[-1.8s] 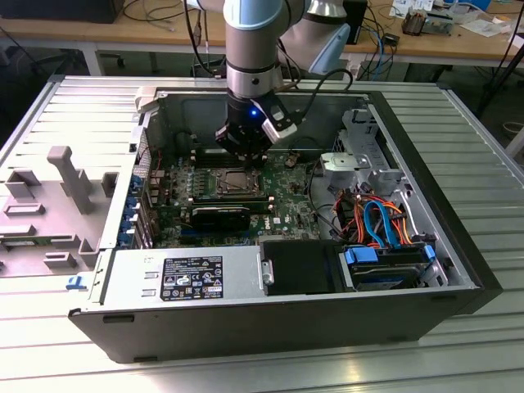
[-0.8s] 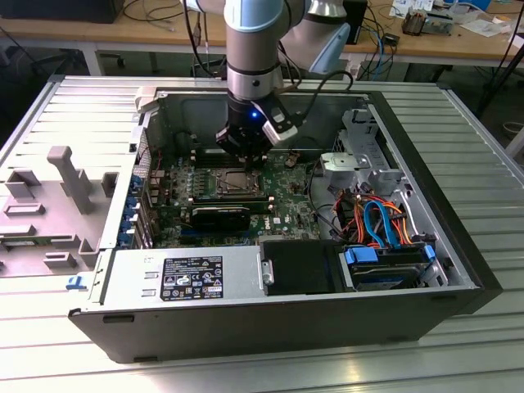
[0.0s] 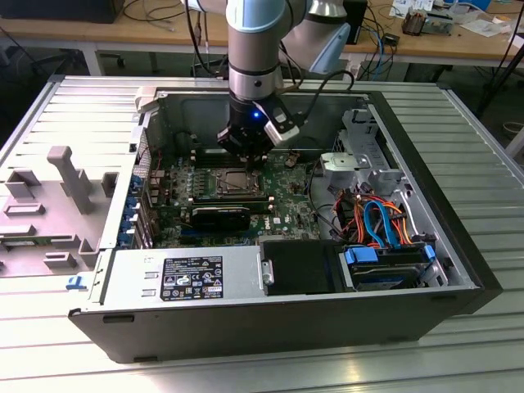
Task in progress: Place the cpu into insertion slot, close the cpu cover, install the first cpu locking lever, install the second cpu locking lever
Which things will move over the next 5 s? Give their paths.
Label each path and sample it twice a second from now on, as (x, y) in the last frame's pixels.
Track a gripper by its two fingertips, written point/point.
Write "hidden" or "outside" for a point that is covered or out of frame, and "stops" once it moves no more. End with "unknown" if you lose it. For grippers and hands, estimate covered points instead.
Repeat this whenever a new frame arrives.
gripper: (250, 168)/(250, 168) (250, 163)/(250, 163) (247, 163)/(247, 163) (240, 163)/(240, 163) (232, 163)/(232, 163) (230, 164)/(230, 164) stops

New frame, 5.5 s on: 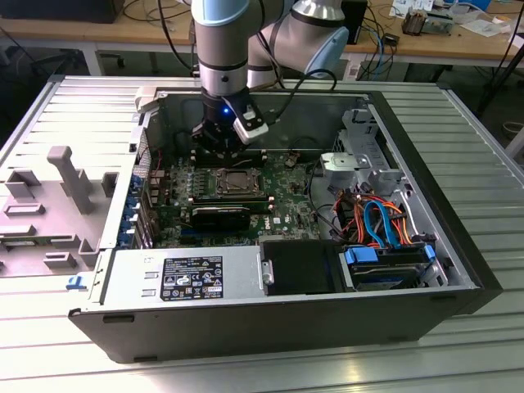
gripper: (229, 165)/(228, 165) (230, 165)/(230, 165) (233, 165)/(233, 165) (237, 165)/(236, 165) (239, 166)/(239, 166) (241, 166)/(241, 166) (242, 167)/(242, 167) (242, 166)/(242, 166) (242, 163)/(242, 163) (242, 164)/(242, 164) (243, 169)/(243, 169)

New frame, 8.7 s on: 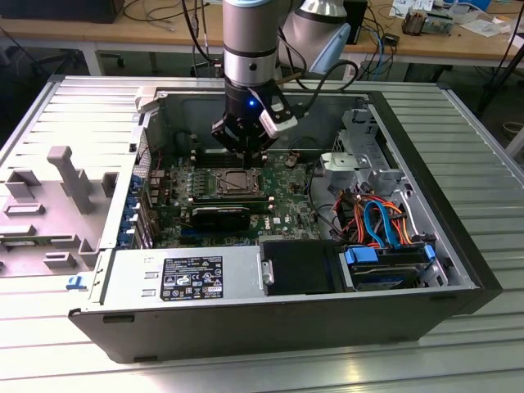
gripper: (248, 166)/(247, 166) (248, 167)/(247, 167) (248, 172)/(248, 172) (248, 172)/(248, 172) (249, 172)/(248, 172) (250, 174)/(250, 174) (251, 180)/(251, 180) (252, 188)/(252, 188) (252, 191)/(252, 191) stops

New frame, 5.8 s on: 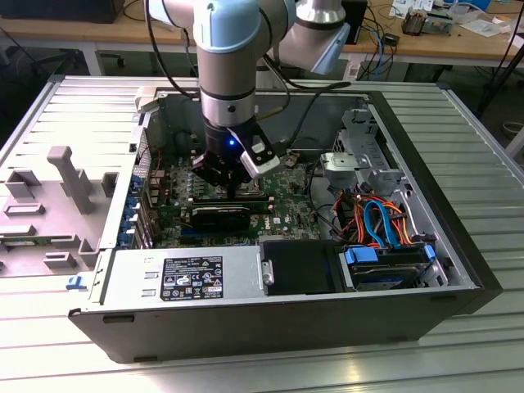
gripper: (231, 196)/(231, 196) (226, 196)/(226, 196) (219, 196)/(218, 196) (215, 197)/(215, 197) (213, 196)/(213, 196) (213, 196)/(212, 196) (213, 194)/(212, 194) (213, 190)/(212, 190) (212, 184)/(212, 184) (212, 173)/(211, 173) (215, 170)/(215, 170)

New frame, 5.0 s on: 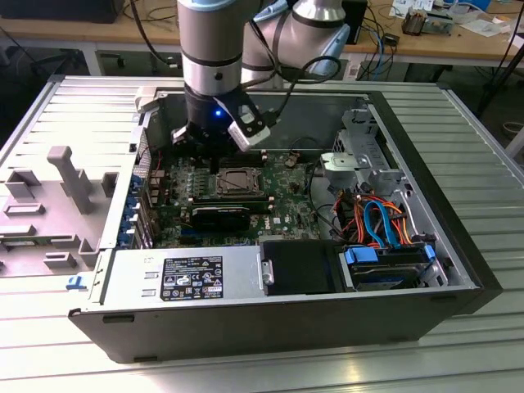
gripper: (215, 170)/(215, 170) (225, 170)/(224, 170) (225, 177)/(225, 177) (225, 180)/(225, 180) (224, 182)/(224, 182) (223, 186)/(223, 186) (217, 189)/(217, 190) (215, 193)/(215, 193) (215, 195)/(214, 195) stops

